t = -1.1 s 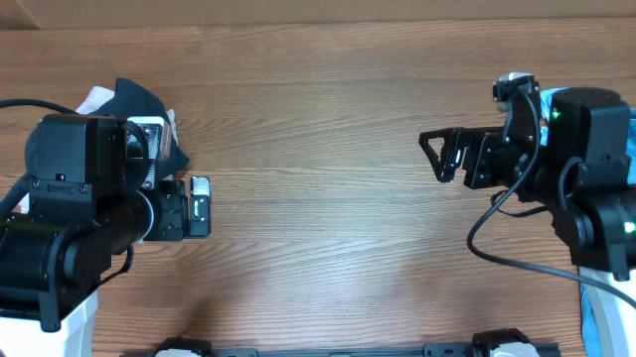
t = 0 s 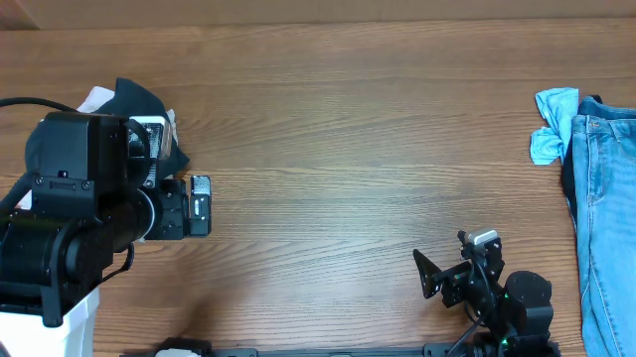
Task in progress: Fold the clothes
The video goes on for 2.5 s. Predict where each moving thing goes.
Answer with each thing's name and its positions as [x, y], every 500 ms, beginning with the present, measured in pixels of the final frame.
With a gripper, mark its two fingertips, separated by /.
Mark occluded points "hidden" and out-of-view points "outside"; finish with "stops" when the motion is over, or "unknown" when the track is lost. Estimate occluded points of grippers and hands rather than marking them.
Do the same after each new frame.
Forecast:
robot's left gripper: [140, 197]/[209, 196] [140, 197]/[209, 196] [134, 186]/[202, 189] [188, 219]/[240, 227] stops

